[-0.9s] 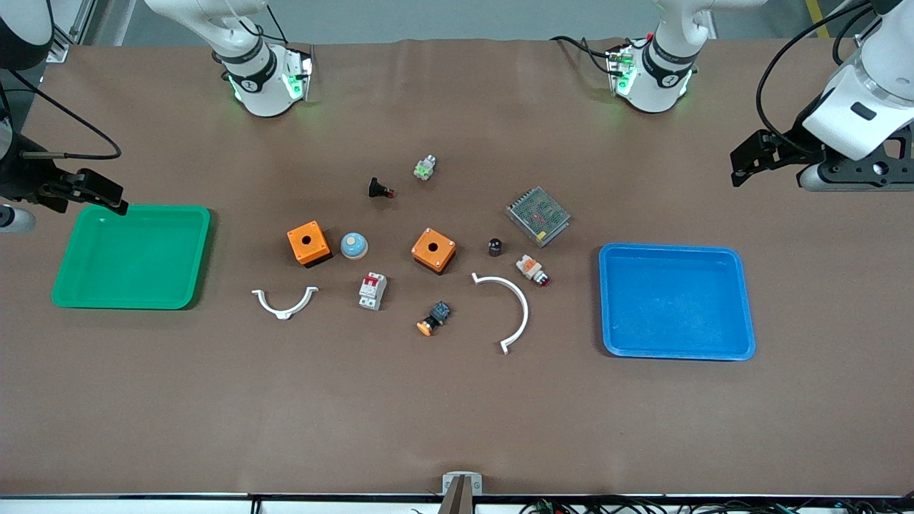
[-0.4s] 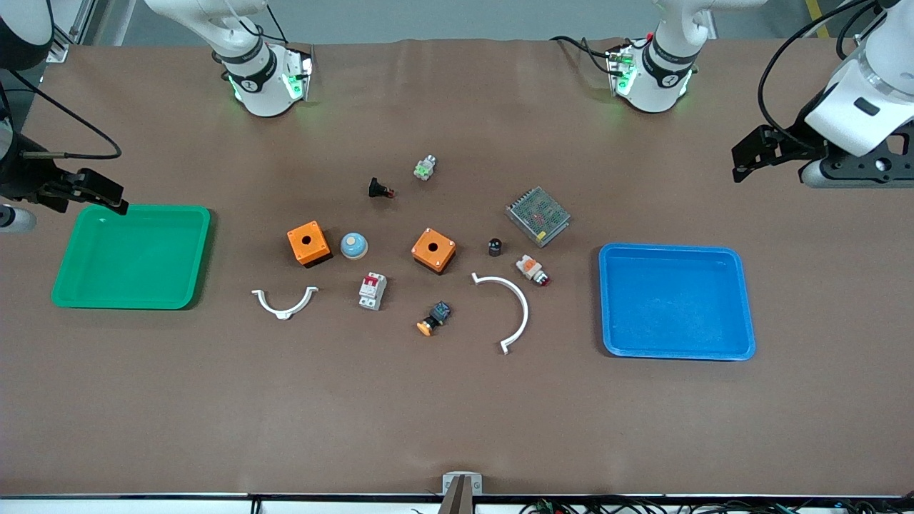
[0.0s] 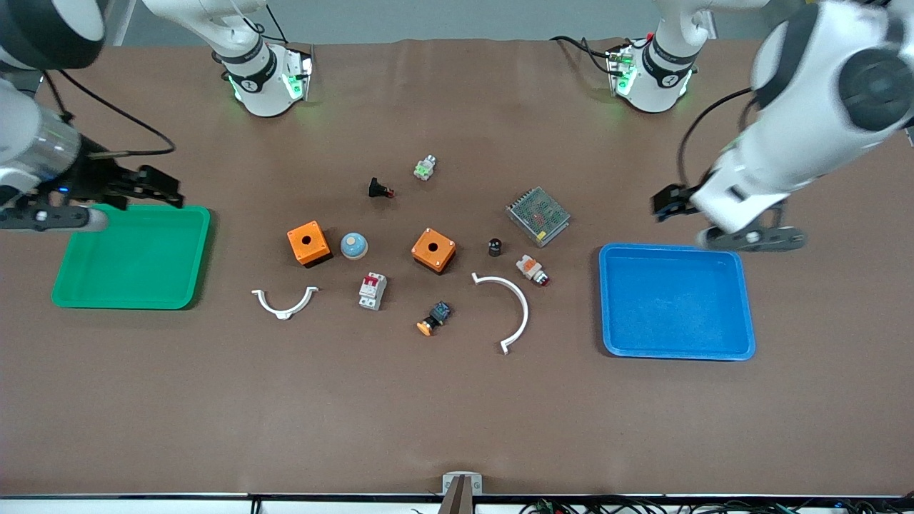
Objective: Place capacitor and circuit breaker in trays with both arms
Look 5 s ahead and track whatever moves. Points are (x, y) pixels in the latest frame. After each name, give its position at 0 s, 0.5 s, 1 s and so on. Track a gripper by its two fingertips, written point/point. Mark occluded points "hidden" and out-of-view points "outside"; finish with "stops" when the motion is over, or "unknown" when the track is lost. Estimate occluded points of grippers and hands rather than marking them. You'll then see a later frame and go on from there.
white and red circuit breaker: (373, 291) (373, 291) (373, 291) (373, 291) (373, 291) (371, 291) (324, 282) (277, 273) (230, 264) (128, 253) (107, 256)
small black cylindrical capacitor: (494, 247) hidden hidden hidden hidden hidden hidden hidden (641, 291) (678, 292) (683, 296)
robot's left gripper: (662, 216)/(716, 217) (515, 244)/(558, 234) (483, 252)/(517, 240) (484, 250)/(510, 240) (482, 247)/(504, 239) (483, 246)/(500, 240) (486, 249)/(499, 244) (543, 266)/(556, 258) (641, 290)/(654, 283) (682, 293)/(695, 288) (679, 296)/(694, 291)
robot's right gripper: (127, 205)/(179, 203) (256, 224)/(301, 226) (310, 255)/(352, 257) (335, 274)/(374, 278) (348, 287)/(386, 292) (356, 286)/(390, 290) (365, 284)/(381, 287) (351, 279)/(367, 281) (221, 256)/(239, 259) (102, 246)/(120, 246) (96, 246)/(112, 245)

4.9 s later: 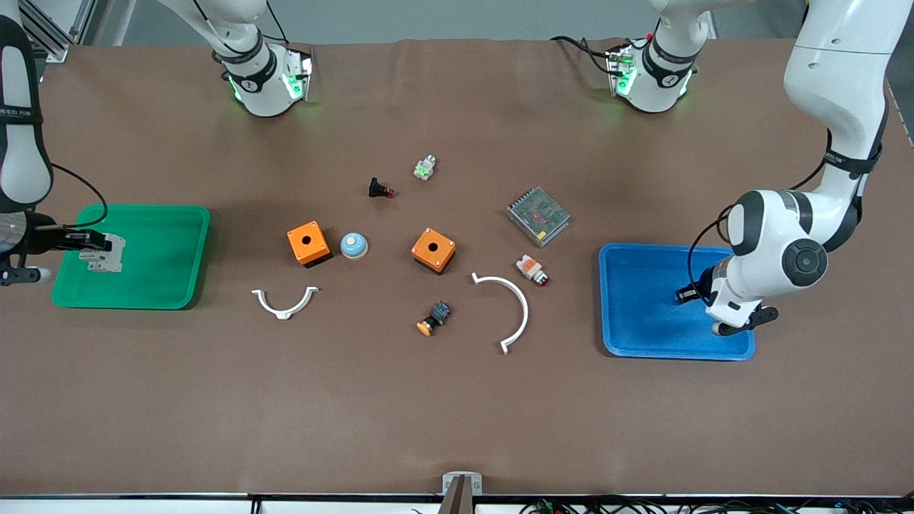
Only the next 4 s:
white and red circuit breaker: (106, 254) (112, 261) (121, 260) (123, 258) stops
robot's left gripper: (679, 295)/(692, 290) (685, 309)/(720, 299) (763, 287)/(815, 280) (799, 222)/(863, 219) (778, 178)/(844, 176) (770, 175)/(833, 175) (758, 175)/(818, 175) stops
robot's right gripper: (91, 247)/(108, 246) (98, 256)/(114, 254) (109, 254)/(125, 253) (115, 250)/(130, 250) (103, 246)/(134, 246) (74, 249)/(118, 252) (59, 236)/(111, 237) (70, 224)/(125, 226) (44, 219)/(101, 222)

